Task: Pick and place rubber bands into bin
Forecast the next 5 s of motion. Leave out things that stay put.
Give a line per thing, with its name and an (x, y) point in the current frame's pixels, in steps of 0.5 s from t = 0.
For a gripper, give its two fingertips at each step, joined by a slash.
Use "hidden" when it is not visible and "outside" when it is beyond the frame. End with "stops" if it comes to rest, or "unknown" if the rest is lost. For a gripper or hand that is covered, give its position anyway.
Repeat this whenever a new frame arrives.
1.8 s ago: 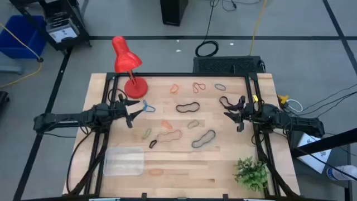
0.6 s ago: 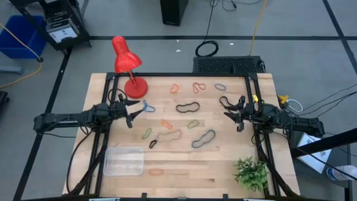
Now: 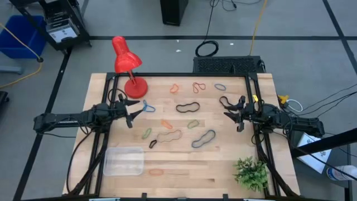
robot's left gripper: (141, 102)/(143, 110) (141, 102)/(143, 110) (141, 102)/(143, 110) (141, 102)/(143, 110) (143, 104)/(143, 113) (153, 115)/(153, 125) (146, 125)/(149, 133) (145, 128)/(148, 133) (146, 131)/(147, 134) (148, 133)/(148, 133) (151, 132)/(151, 132)
robot's right gripper: (224, 113)/(225, 108) (224, 113)/(225, 108) (224, 113)/(225, 108) (225, 112)/(225, 108) (225, 109)/(226, 105) (226, 104)/(228, 100) stops

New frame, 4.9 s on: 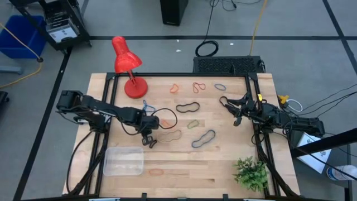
green rubber band: hidden hidden (136, 139) hidden hidden hidden hidden hidden hidden (134, 162) (134, 162)
robot's left gripper: (151, 132)/(151, 132) (146, 133)/(146, 133) (132, 144)/(132, 144) (130, 155)/(130, 155) (135, 162)/(135, 162) (135, 162)/(135, 162) (135, 160)/(136, 162) (133, 160)/(134, 162) (143, 152)/(144, 154) (149, 152)/(149, 154) (151, 149)/(150, 152)

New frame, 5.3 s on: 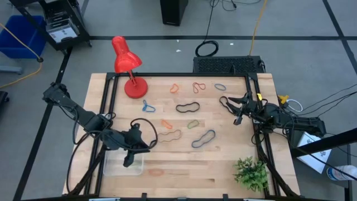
robot's left gripper: (151, 149)/(150, 152) (152, 147)/(151, 156) (156, 142)/(156, 150) (162, 142)/(163, 149) (152, 141)/(154, 145) (153, 139)/(156, 143) (154, 141)/(156, 145) (153, 140)/(157, 147) (153, 138)/(156, 146) (151, 141)/(155, 149) (152, 144)/(154, 147)

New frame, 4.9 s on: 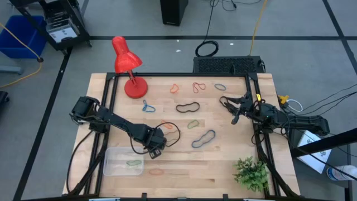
robot's left gripper: (152, 143)/(154, 147) (153, 145)/(153, 146) (159, 142)/(159, 142) (150, 150)/(150, 150) (130, 158)/(130, 158) (127, 163)/(127, 163) (131, 164)/(132, 164) (132, 163)/(133, 164) (133, 162)/(134, 162) (152, 150)/(153, 153) (159, 140)/(160, 150)

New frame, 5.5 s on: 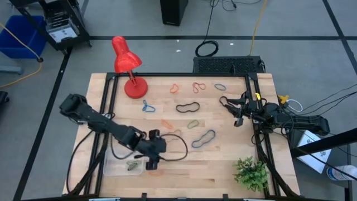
robot's left gripper: (165, 149)/(164, 159) (161, 160)/(161, 167) (160, 166)/(159, 172) (160, 168)/(160, 174) (159, 170)/(159, 173) (161, 172)/(161, 172) (163, 166)/(163, 166) (164, 142)/(165, 142) (134, 149)/(134, 149) (129, 161)/(129, 161) (129, 162)/(129, 163)

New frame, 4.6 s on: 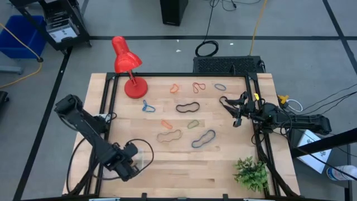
robot's left gripper: (129, 162)/(129, 162) (129, 162)/(129, 162) (129, 161)/(130, 163) (123, 162)/(128, 168) (129, 162)/(134, 169) (154, 154)/(154, 164) (169, 140)/(167, 150) (169, 131)/(170, 140) (167, 133)/(168, 142) (166, 136)/(167, 144) (169, 140)/(169, 144)

